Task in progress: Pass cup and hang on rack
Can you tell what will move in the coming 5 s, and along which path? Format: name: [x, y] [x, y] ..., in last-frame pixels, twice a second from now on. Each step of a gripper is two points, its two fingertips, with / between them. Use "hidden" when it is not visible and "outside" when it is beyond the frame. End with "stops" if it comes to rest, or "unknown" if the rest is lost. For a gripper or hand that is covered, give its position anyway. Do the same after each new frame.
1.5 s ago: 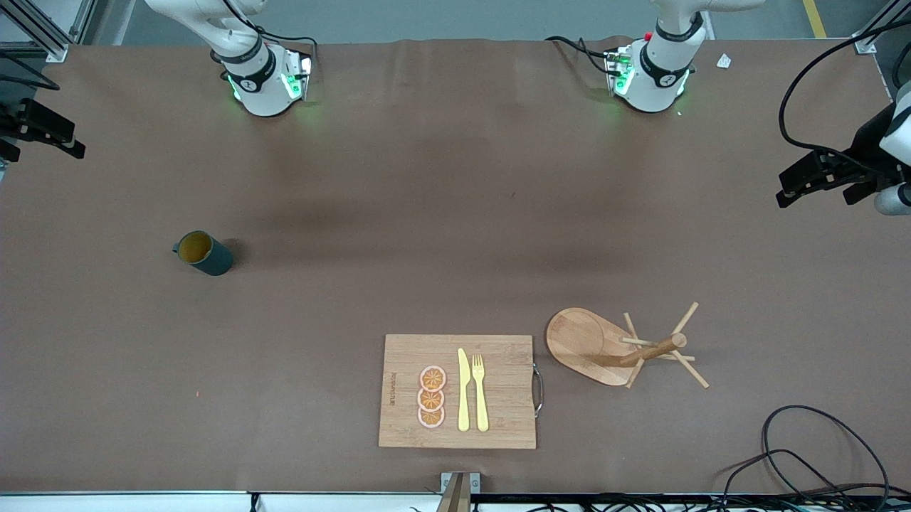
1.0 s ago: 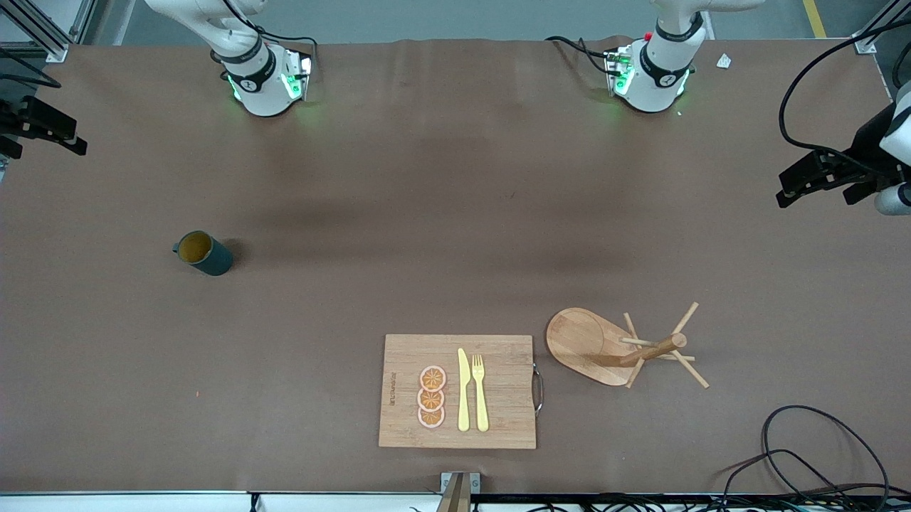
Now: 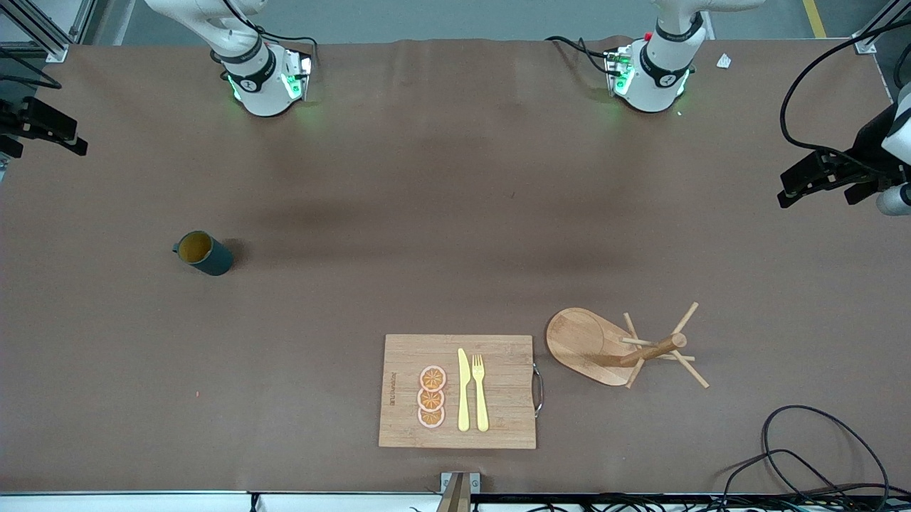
robot's left gripper: [783, 203]/[844, 200] [782, 203]/[844, 200] [784, 204]/[845, 200] [784, 209]/[847, 208] [779, 213]/[841, 211] [760, 210]/[819, 208] stops
robot's right gripper: [23, 151]/[83, 150] [20, 151]/[82, 150] [20, 151]/[82, 150] [21, 151]/[82, 150] [21, 151]/[82, 149] [22, 150]/[83, 149] [22, 150]/[83, 149] [23, 152]/[83, 152] [71, 213]/[125, 209] [122, 257]/[165, 238] [155, 272]/[188, 249]

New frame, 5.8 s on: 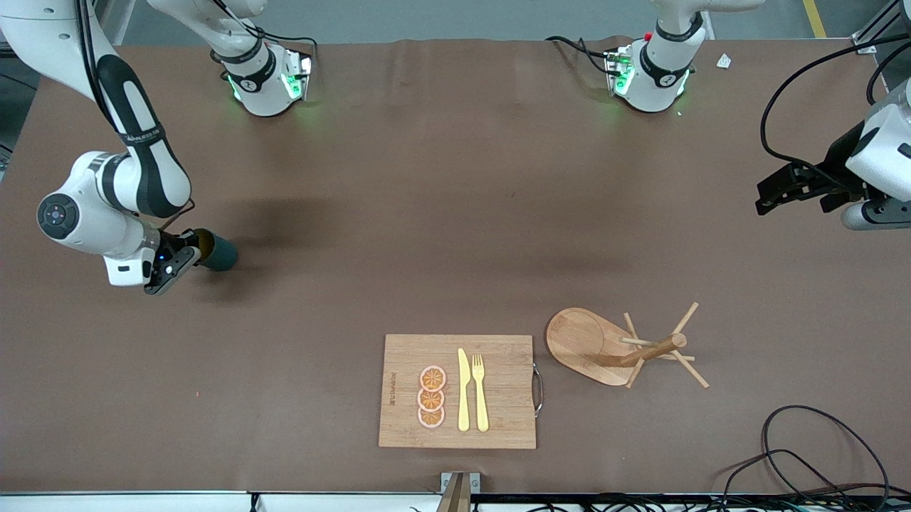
dark teal mug: [209, 250] [241, 239] [318, 228] [404, 220] [443, 225] [468, 230] stops
robot's left gripper: [760, 210]/[819, 208] [761, 210]/[820, 208] [763, 211]/[821, 208] [763, 211]/[822, 208] [763, 211]/[822, 208] [763, 211]/[822, 208] [761, 214]/[817, 207] [709, 212]/[756, 188] [646, 191]/[689, 160] [565, 165]/[605, 131] [493, 180]/[523, 148]
robot's right gripper: [193, 261]/[195, 259] [216, 250]/[217, 249] [297, 237]/[298, 236] [389, 224]/[391, 223] [432, 236]/[433, 235] [454, 236]/[456, 235] [450, 237]/[452, 236] [442, 242]/[458, 235] [420, 229]/[458, 216] [271, 247]/[319, 244] [150, 249]/[199, 248]

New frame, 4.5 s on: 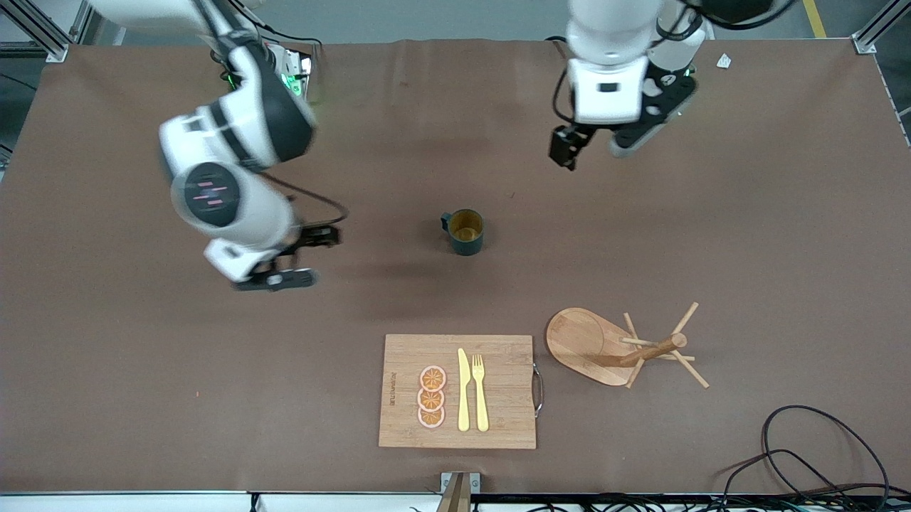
dark teal mug: [464, 232] [464, 232] [464, 232] [464, 232] [464, 232] [464, 233] [469, 242] [486, 257] [514, 308] [520, 340] [534, 346]
robot's left gripper: [569, 166]/[609, 132] [495, 179]/[526, 146] [453, 201]/[479, 171] [432, 233]/[456, 208] [436, 241]/[459, 216] [442, 241]/[460, 221] [447, 236]/[452, 230] [461, 253]/[465, 246] [485, 303]/[487, 294] [497, 337]/[496, 326] [509, 344]/[508, 332]
robot's right gripper: [279, 245]/[326, 242] [155, 249]/[205, 248] [88, 226]/[141, 229] [74, 207]/[129, 211] [53, 197]/[112, 201] [43, 183]/[103, 187] [51, 172]/[110, 176] [48, 170]/[106, 175] [37, 150]/[96, 155] [29, 142]/[90, 146] [27, 141]/[88, 145]

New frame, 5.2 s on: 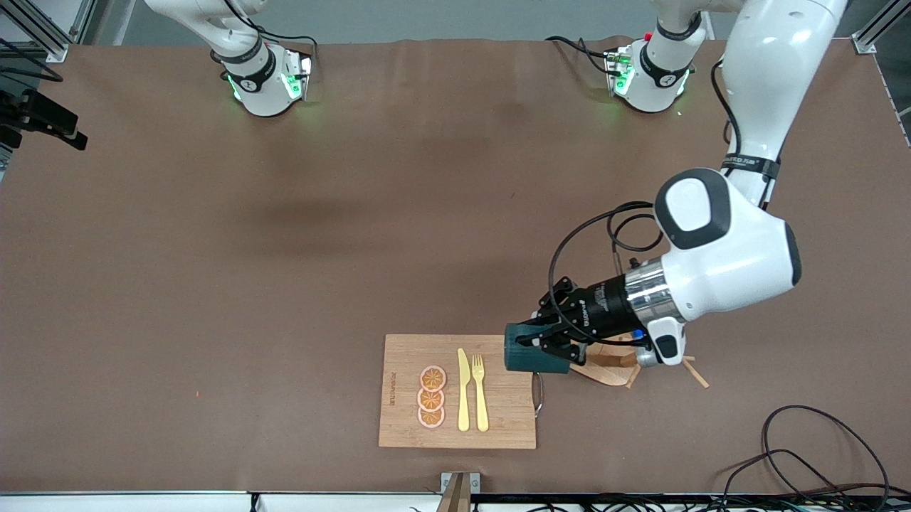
dark teal mug: [538, 348] [557, 330] [598, 325] [624, 323] [629, 329] [622, 347] stops
robot's left gripper: [521, 342]/[521, 330] [543, 321]/[543, 310] [592, 313]/[592, 303] [622, 310]/[622, 301] [627, 312]/[626, 303] [638, 326]/[635, 298] [681, 301]/[695, 269] [723, 255]/[766, 247] [753, 242]/[806, 248] [741, 206]/[806, 214] [744, 209]/[809, 212]

